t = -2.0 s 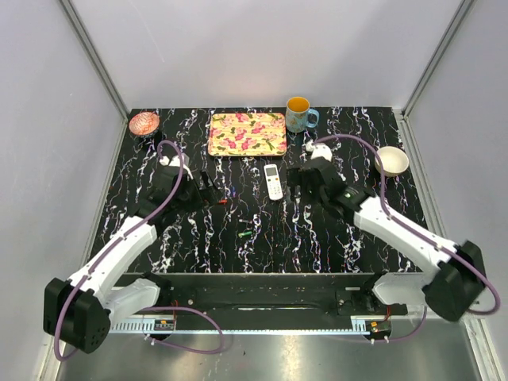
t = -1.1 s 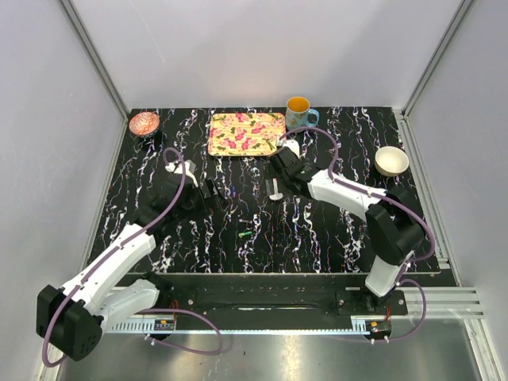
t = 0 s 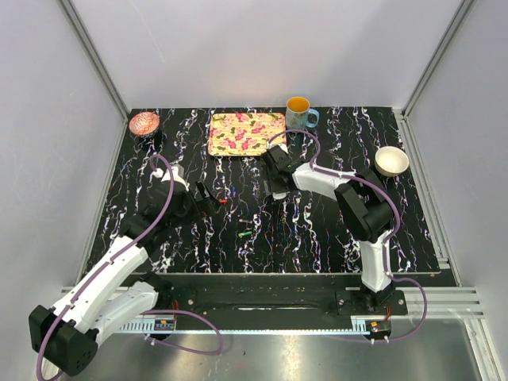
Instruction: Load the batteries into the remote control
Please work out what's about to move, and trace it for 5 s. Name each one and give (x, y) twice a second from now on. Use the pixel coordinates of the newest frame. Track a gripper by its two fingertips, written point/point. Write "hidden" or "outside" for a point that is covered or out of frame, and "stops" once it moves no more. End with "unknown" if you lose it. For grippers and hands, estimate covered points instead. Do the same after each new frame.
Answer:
white remote control: (276, 181) (277, 185) (267, 205) (266, 209) (266, 209) (266, 209) (266, 209) (265, 209) (250, 176) (240, 173) (238, 170)
robot's left gripper: (197, 212)/(219, 203) (197, 211)/(219, 203) (196, 213)/(219, 205) (198, 214)/(221, 206) (225, 193)/(249, 189) (250, 196)/(274, 195) (254, 201)/(275, 201) (260, 202)/(271, 203) (250, 170)/(261, 168) (241, 166)/(245, 164) (236, 153)/(236, 153)
robot's right gripper: (271, 191)/(286, 188) (272, 194)/(283, 194) (262, 214)/(274, 215) (259, 219)/(281, 221) (287, 205)/(313, 208) (306, 216)/(333, 218) (306, 217)/(333, 218) (309, 215)/(336, 217) (292, 209)/(318, 209) (265, 186)/(275, 185) (250, 185)/(258, 185)

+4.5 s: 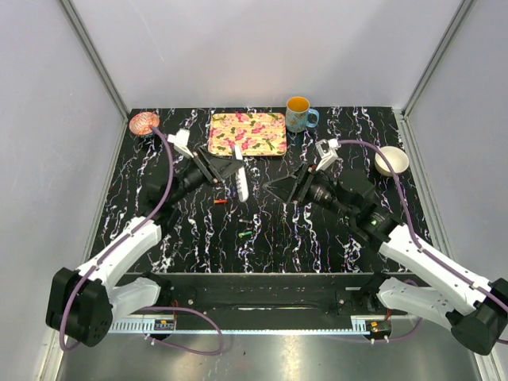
white remote control: (240, 173) (238, 170) (237, 168) (238, 168) (241, 169) (255, 172) (268, 182) (269, 184) (266, 183) (255, 181) (238, 180)
white battery cover: hidden hidden (240, 181) (241, 181) (243, 182) (258, 184) (271, 194) (271, 196) (269, 195) (259, 193) (244, 191)
robot's left gripper: (239, 163)/(243, 161) (237, 153)/(236, 152) (239, 155)/(238, 155) (241, 157)/(240, 156) (242, 157)/(241, 156) (235, 151)/(245, 148) (250, 169)/(268, 169) (265, 176)/(275, 176) (274, 173)/(276, 173) (253, 165)/(256, 165) (237, 171)/(239, 171)
robot's right gripper: (264, 185)/(272, 185) (249, 184)/(257, 185) (238, 184)/(245, 185) (235, 184)/(239, 184) (234, 188)/(236, 188) (254, 188)/(261, 186) (267, 200)/(277, 197) (267, 202)/(276, 199) (266, 202)/(276, 198) (267, 201)/(288, 195) (252, 200)/(270, 199)

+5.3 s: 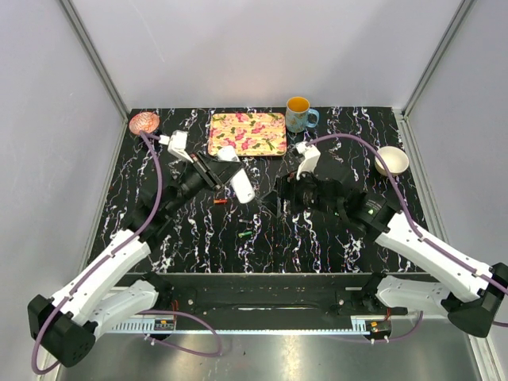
white remote control: (237, 175) (236, 186) (231, 184) (225, 183) (224, 184) stops
white battery cover: (243, 187) (241, 197) (237, 194) (234, 192) (232, 193) stops
robot's left gripper: (239, 163)/(241, 163) (238, 175)/(241, 174) (232, 175)/(235, 175) (224, 171)/(226, 171) stops
robot's right gripper: (261, 202)/(279, 194) (261, 200)/(278, 194) (248, 198)/(262, 199) (238, 195)/(247, 202) (238, 191)/(246, 198) stops

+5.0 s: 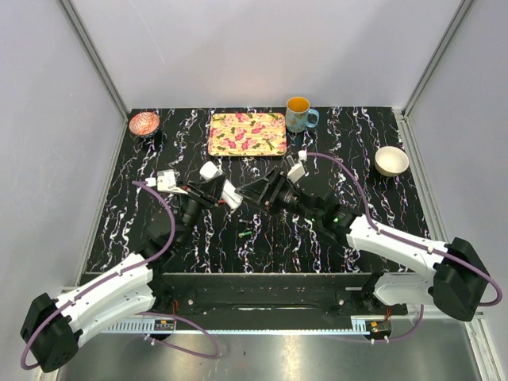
white remote control: (221, 185) (223, 185) (224, 186) (225, 187) (227, 188) (232, 189) (240, 192) (248, 194) (249, 194) (249, 194) (235, 189)
white battery cover: (230, 194) (231, 194) (233, 195) (235, 196) (237, 195) (256, 196) hidden hidden hidden hidden (287, 180)
robot's left gripper: (221, 174)/(224, 174) (222, 174)/(225, 174) (224, 175)/(227, 174) (226, 176)/(228, 176) (226, 176)/(229, 176) (233, 178)/(235, 177) (250, 182)/(251, 180) (252, 183)/(253, 182) (253, 184)/(254, 183) (252, 184)/(253, 183) (237, 179)/(239, 178)
robot's right gripper: (237, 190)/(244, 197) (238, 190)/(245, 197) (240, 191)/(246, 197) (241, 192)/(249, 199) (243, 196)/(254, 203) (260, 189)/(281, 185) (255, 206)/(276, 197) (255, 207)/(270, 199) (255, 208)/(265, 202) (257, 206)/(263, 203) (287, 189)/(294, 188)

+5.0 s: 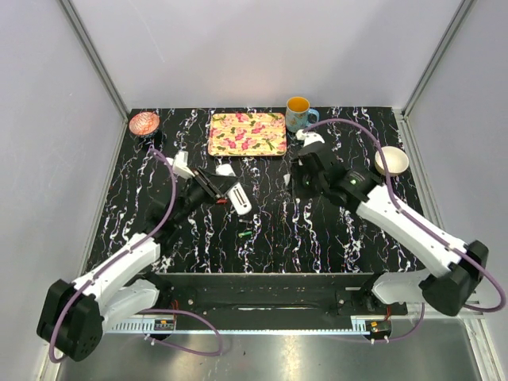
white remote control: (234, 189) (223, 205) (225, 215) (226, 215) (227, 216) (229, 217) (230, 217) (231, 216) (236, 213) (246, 207) (252, 204)
white battery cover: (287, 180) (301, 201) (301, 187) (301, 187) (301, 187) (301, 187) (301, 187) (301, 187) (301, 187) hidden hidden
dark battery: (341, 208) (341, 208) (341, 208) (341, 208) (341, 208) (341, 208) (341, 208) (338, 208) (322, 210) (290, 218) (263, 220)
robot's left gripper: (236, 179)/(238, 178) (225, 194)/(226, 193) (227, 204)/(229, 203) (229, 204)/(230, 204) (229, 204)/(230, 204) (233, 206)/(234, 206) (233, 205)/(235, 206) (233, 206)/(235, 206) (239, 202)/(240, 202) (254, 192)/(255, 191) (257, 193)/(257, 192)
robot's right gripper: (290, 189)/(296, 188) (299, 200)/(304, 200) (300, 189)/(306, 189) (296, 190)/(310, 190) (336, 194)/(346, 197) (341, 215)/(349, 218) (343, 210)/(348, 213) (346, 211)/(346, 211) (307, 202)/(307, 202) (276, 221)/(276, 221) (262, 220)/(262, 220)

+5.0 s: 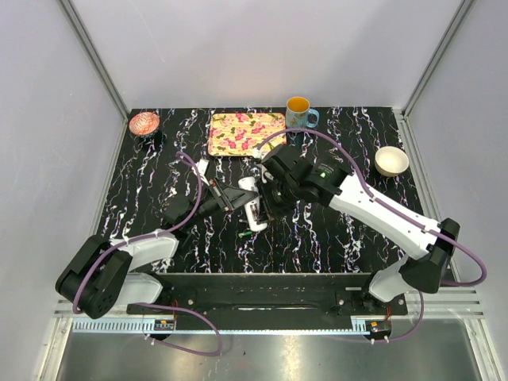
dark battery: (261, 219) (258, 217) stops
robot's right gripper: (261, 220)/(261, 220) (259, 222)/(259, 222) (259, 222)/(259, 222) (259, 219)/(259, 219) (257, 218)/(258, 218) (256, 218)/(256, 218) (253, 216)/(253, 216) (251, 216)/(254, 215) (247, 212)/(256, 210) (253, 202)/(266, 199) (264, 215)/(282, 206)

